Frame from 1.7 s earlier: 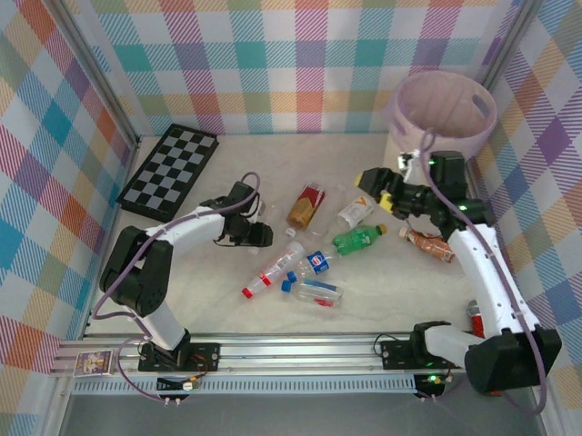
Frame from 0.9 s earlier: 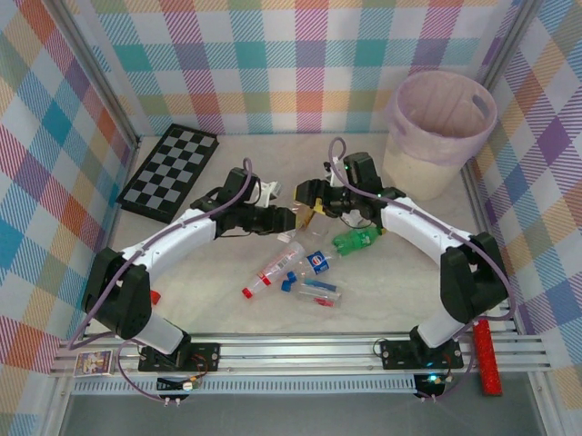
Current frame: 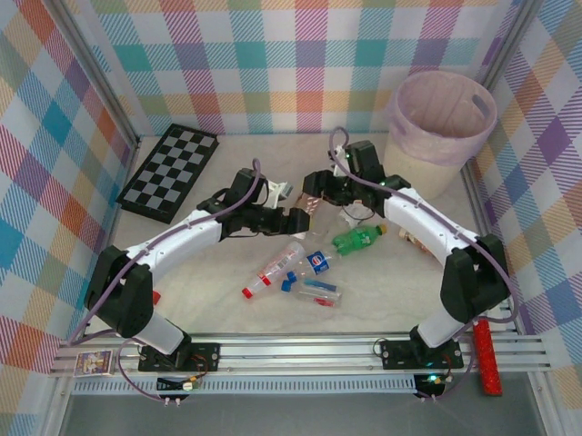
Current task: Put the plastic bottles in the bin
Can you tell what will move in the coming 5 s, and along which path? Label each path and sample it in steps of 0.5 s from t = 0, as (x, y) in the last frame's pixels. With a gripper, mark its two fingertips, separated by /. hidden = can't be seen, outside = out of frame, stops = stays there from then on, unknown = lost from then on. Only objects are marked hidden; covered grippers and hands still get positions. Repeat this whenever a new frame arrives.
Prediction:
clear bottle with white cap: (309, 203) (404, 130) (443, 101) (439, 110) (427, 122) (420, 125) hidden hidden hidden hidden hidden
clear bottle with red cap: (275, 269) (275, 269) (275, 269) (275, 269) (275, 269) (275, 269) (275, 269) (270, 262) (270, 253) (289, 224) (307, 202)
robot's left gripper: (297, 223)/(314, 221) (284, 229)/(307, 230) (271, 237)/(296, 240) (264, 244)/(290, 248) (256, 253)/(284, 258) (253, 263)/(281, 269) (251, 273)/(278, 280) (256, 275)/(273, 280) (258, 274)/(268, 277) (281, 234)/(291, 236) (309, 224)/(315, 224)
robot's right gripper: (307, 184)/(318, 188) (396, 103)/(410, 109) (466, 66)/(481, 75) (449, 76)/(464, 82) (424, 108)/(441, 114) (422, 103)/(451, 115) (441, 75)/(473, 91) (417, 94)/(443, 114) (393, 136)/(415, 152) (332, 188)/(350, 200) (314, 175)/(329, 185)

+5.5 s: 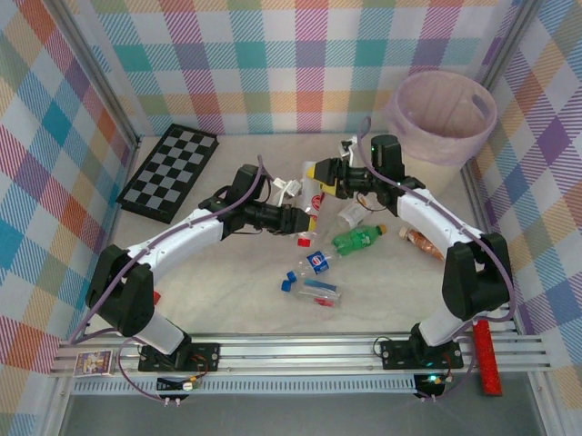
clear bottle with red cap: (309, 202) (314, 195) (378, 137) (441, 79) (454, 96) (447, 117) (433, 127) (427, 129) stops
robot's left gripper: (312, 224)/(317, 223) (311, 222)/(319, 221) (302, 221)/(318, 221) (297, 224)/(315, 223) (292, 227)/(312, 226) (291, 228)/(311, 227) (285, 229)/(307, 227) (276, 220)/(302, 219) (276, 212)/(303, 212) (284, 203)/(308, 204) (285, 209)/(309, 210)
robot's right gripper: (309, 172)/(318, 180) (310, 168)/(316, 174) (350, 132)/(359, 136) (450, 57)/(466, 62) (466, 71)/(484, 73) (454, 92)/(471, 93) (452, 104)/(470, 105) (441, 120)/(474, 125) (452, 92)/(491, 99) (415, 110)/(448, 119) (393, 150)/(416, 162)

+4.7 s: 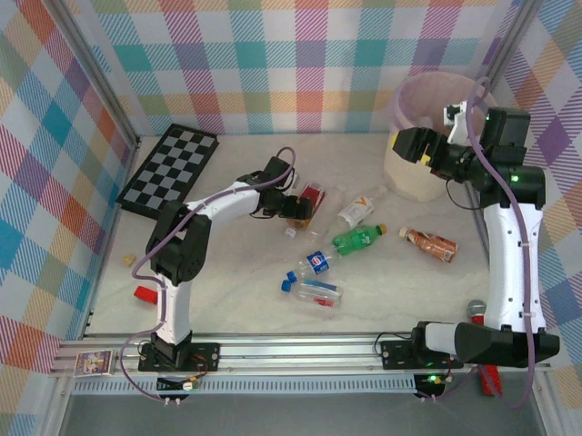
bottle with gold and red label: (306, 207) (302, 203) (304, 202) (308, 201) (312, 200) (320, 195) (328, 190) (384, 123) (431, 84) (419, 94) (429, 118)
robot's left gripper: (285, 206)/(310, 208) (287, 212)/(310, 213) (290, 213)/(306, 213) (295, 203)/(310, 202) (307, 214)/(319, 213) (313, 219)/(325, 217) (311, 214)/(332, 212) (306, 208)/(327, 207) (300, 212)/(322, 211) (293, 217)/(316, 217) (290, 220)/(315, 221)
robot's right gripper: (397, 140)/(421, 151) (387, 165)/(408, 180) (384, 177)/(402, 193) (352, 174)/(369, 189) (321, 183)/(342, 199) (321, 180)/(335, 191) (330, 173)/(344, 183) (397, 94)/(419, 100) (446, 49)/(476, 51) (424, 70)/(448, 69) (430, 103)/(456, 107)

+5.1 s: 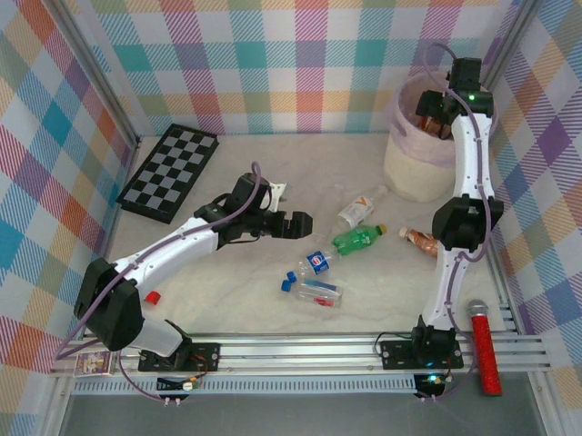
bottle with gold and red label: (431, 123) (435, 126) (446, 138) (446, 138) (446, 138) (446, 138) (446, 138) (446, 138) (446, 138) (446, 138) hidden
clear square bottle: (327, 212) (327, 212) (327, 212) (328, 212) (328, 212) (328, 211) (318, 200) (305, 187) (308, 193) (319, 185) (366, 122)
robot's left gripper: (290, 221)/(315, 221) (292, 225)/(317, 225) (293, 226)/(319, 226) (303, 220)/(330, 223) (310, 226)/(337, 233) (314, 225)/(332, 230) (306, 221)/(322, 225) (291, 209)/(306, 212) (300, 216)/(313, 219) (303, 215)/(316, 219) (296, 213)/(321, 219)
robot's right gripper: (430, 108)/(459, 114) (434, 106)/(468, 115) (444, 87)/(479, 99) (418, 122)/(447, 136) (406, 160)/(431, 177) (400, 176)/(422, 196) (399, 175)/(419, 195) (360, 177)/(380, 194) (310, 172)/(333, 186) (312, 177)/(326, 186) (367, 105)/(384, 112)

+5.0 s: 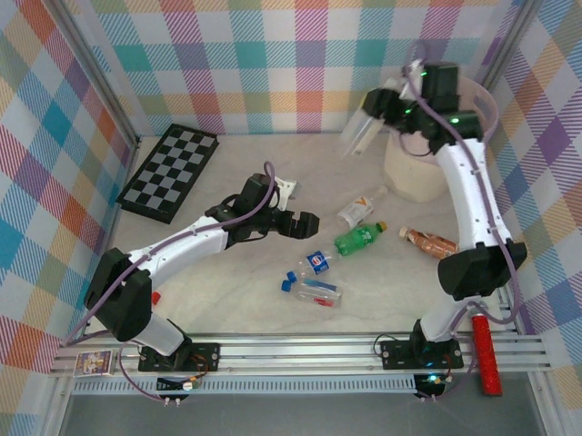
clear square bottle: (366, 122) (448, 78) (445, 104) (434, 109) (429, 118) (433, 128) stops
robot's left gripper: (296, 213)/(321, 219) (296, 213)/(321, 219) (297, 218)/(322, 224) (300, 220)/(325, 226) (300, 220)/(325, 226) (298, 222)/(324, 228) (295, 226)/(321, 233) (293, 251)/(316, 267) (312, 272)/(328, 298) (315, 281)/(327, 303) (308, 287)/(316, 301)
robot's right gripper: (369, 103)/(386, 110) (466, 44)/(491, 52) (450, 79)/(473, 82) (435, 91)/(456, 93) (432, 105)/(448, 115) (435, 90)/(453, 111) (444, 90)/(473, 110) (424, 125)/(457, 143) (415, 156)/(446, 174) stops

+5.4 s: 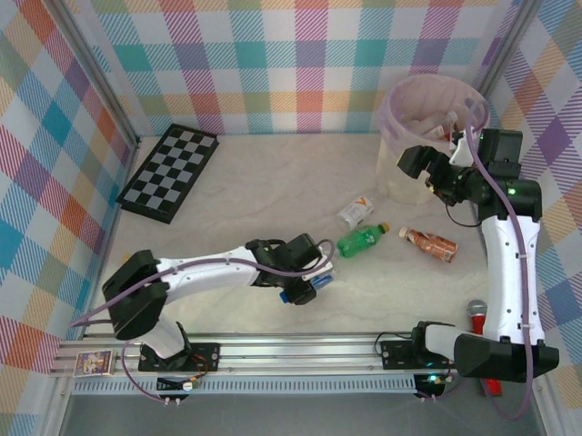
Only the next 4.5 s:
clear bottle with blue cap and red-blue label: (309, 282) (310, 258) (311, 235) (313, 211) (335, 174) (417, 100) (441, 96) (433, 106) (425, 116) (424, 118)
robot's left gripper: (307, 276)/(316, 290) (296, 238)/(308, 247) (307, 221)/(317, 226) (311, 221)/(323, 226) (303, 213)/(323, 224) (299, 219)/(321, 229) (298, 221)/(321, 231) (294, 226)/(317, 236) (289, 235)/(313, 247) (289, 237)/(312, 249)
robot's right gripper: (405, 161)/(432, 180) (345, 187)/(367, 202) (315, 197)/(330, 209) (315, 196)/(327, 206) (335, 153)/(346, 160) (442, 77)/(457, 86) (453, 78)/(467, 88) (444, 96)/(453, 113) (447, 76)/(464, 105) (444, 100)/(456, 116)

